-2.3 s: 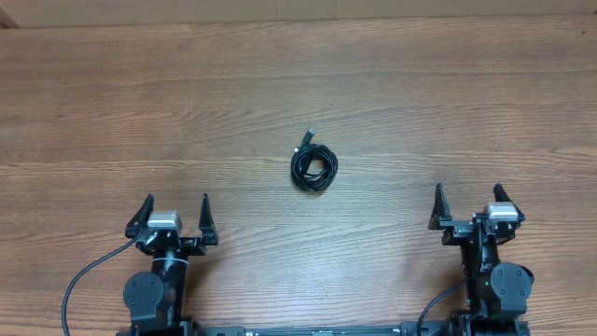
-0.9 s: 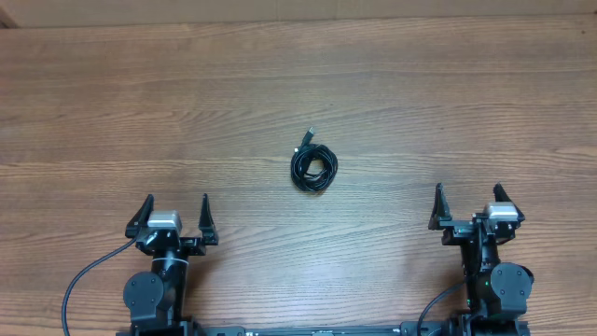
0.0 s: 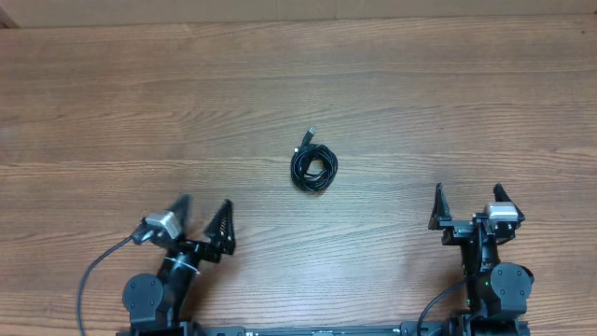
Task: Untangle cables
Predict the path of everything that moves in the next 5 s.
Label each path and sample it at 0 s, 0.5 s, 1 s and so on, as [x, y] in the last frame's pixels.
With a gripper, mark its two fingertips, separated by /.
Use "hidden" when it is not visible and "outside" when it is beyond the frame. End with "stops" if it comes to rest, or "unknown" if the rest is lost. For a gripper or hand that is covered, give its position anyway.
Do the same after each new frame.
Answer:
robot's left gripper: [192, 197]/[229, 202] [208, 193]/[226, 227] [175, 188]/[218, 218] [179, 161]/[225, 163] [211, 161]/[262, 164] [240, 168]/[285, 158] [270, 173]/[309, 164] [280, 162]/[301, 158] [281, 152]/[301, 150] [285, 159]/[307, 158] [282, 159]/[300, 158]

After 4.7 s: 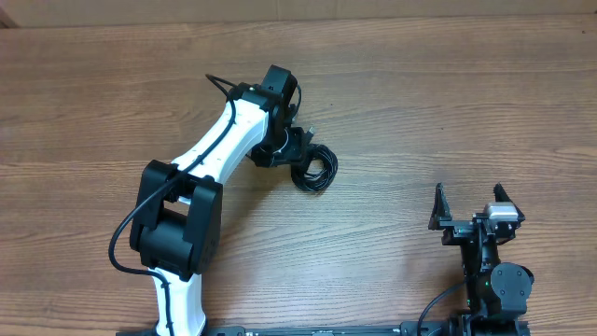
thick black coiled USB cable: [313, 167] [313, 167] [313, 167] [312, 167] [309, 166] [301, 161] [301, 164] stops
thin short black cable: [314, 166] [314, 166] [314, 166] [313, 166] [310, 166] [302, 160] [302, 162] [301, 165] stops
robot's left gripper: [279, 163]/[303, 161] [283, 160]/[300, 159] [287, 163]/[300, 162] [291, 166]/[297, 165] [286, 167]/[286, 167] [288, 144]/[288, 144] [269, 156]/[303, 152] [259, 135]/[307, 130] [247, 132]/[296, 130] [256, 129]/[304, 131] [255, 131]/[303, 134]

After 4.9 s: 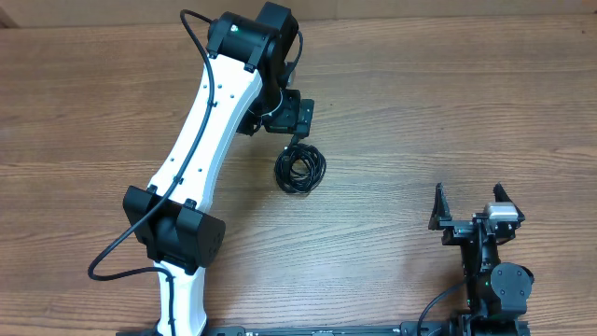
robot's left gripper: [254, 132]/[303, 135] [255, 132]/[302, 136] [236, 125]/[275, 120] [220, 155]/[266, 154] [210, 185]/[256, 183] [218, 200]/[261, 199] [206, 216]/[255, 218] [187, 213]/[246, 210] [192, 206]/[250, 203] [201, 196]/[257, 192] [165, 194]/[219, 175]
robot's right gripper: [441, 187]/[495, 186] [441, 187]/[495, 186] [441, 187]/[495, 186] [441, 187]/[495, 186] [441, 187]/[495, 186] [441, 187]/[495, 186] [413, 196]/[453, 185] [422, 214]/[458, 179] [426, 192]/[472, 167] [393, 170]/[418, 158] [350, 185]/[392, 180]

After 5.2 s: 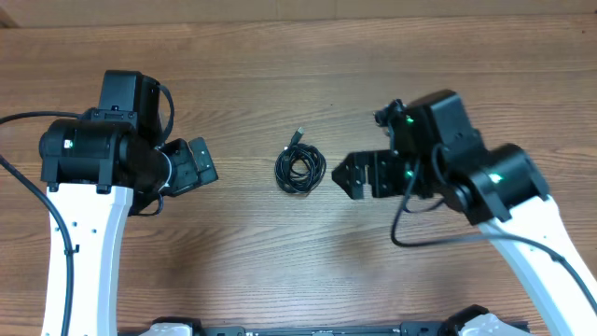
robot's right gripper: [337, 176]/[382, 170] [321, 164]/[358, 162] [315, 160]/[344, 161] [304, 163]/[344, 166] [308, 156]/[333, 157] [308, 152]/[327, 155] [310, 158]/[324, 161] [309, 162]/[318, 164] [304, 171]/[313, 171] [311, 173]/[315, 174] [313, 165]/[313, 165]

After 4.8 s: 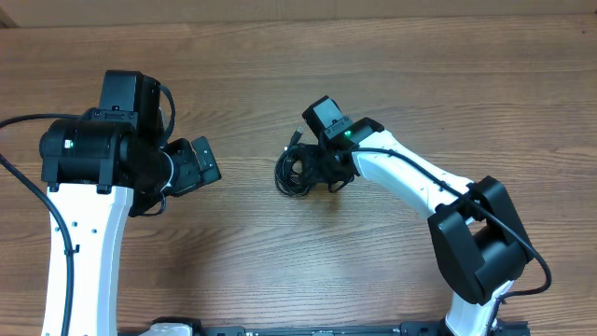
thick black coiled USB cable: [298, 171] [294, 160] [307, 162] [296, 175] [290, 183] stops
thin short black cable: [298, 171] [293, 146] [304, 147] [301, 166] [299, 176] [299, 176] [299, 176] [299, 176] [299, 176] [302, 175] [314, 162]
robot's left gripper: [162, 195]/[214, 172] [163, 195]/[214, 172] [163, 195]/[214, 172] [166, 197]/[217, 173] [190, 194]/[240, 173] [188, 190]/[240, 175] [211, 192]/[261, 181] [230, 196]/[282, 193] [223, 194]/[275, 188] [223, 193]/[276, 185] [225, 188]/[278, 180]
robot's right gripper: [314, 175]/[314, 175] [308, 141]/[308, 141] [315, 137]/[315, 137] [305, 131]/[309, 130] [295, 141]/[330, 138] [303, 152]/[342, 152] [312, 164]/[331, 166] [313, 157]/[332, 160] [320, 165]/[332, 166] [323, 168]/[323, 168] [329, 138]/[329, 138]

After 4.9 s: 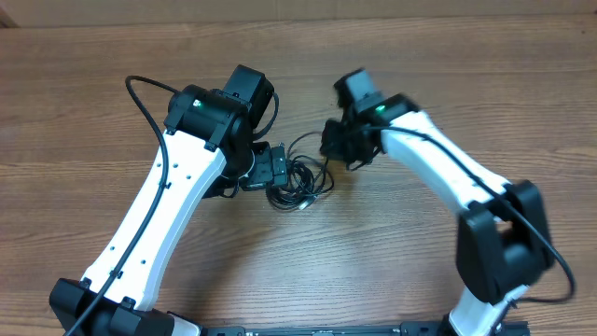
thin short black cable: [311, 167] [328, 142] [318, 142] [300, 154] [337, 150] [378, 152] [399, 158] [396, 160] [404, 163] [417, 165] [421, 163]
robot's left gripper: [224, 190]/[277, 182] [227, 186]/[279, 177] [228, 183]/[280, 175] [242, 177]/[276, 171] [245, 188]/[255, 187] [200, 186]/[216, 181] [201, 188]/[238, 179] [269, 192]/[295, 191] [297, 224]/[316, 228] [286, 239]/[302, 245] [189, 239]/[249, 238]
robot's right gripper: [328, 151]/[328, 151] [330, 118]/[330, 118] [314, 118]/[314, 118] [295, 122]/[295, 122] [316, 117]/[316, 117] [383, 121]/[383, 121] [411, 115]/[411, 115] [409, 120]/[409, 120] [426, 124]/[426, 124] [448, 128]/[448, 128] [447, 120]/[447, 120]

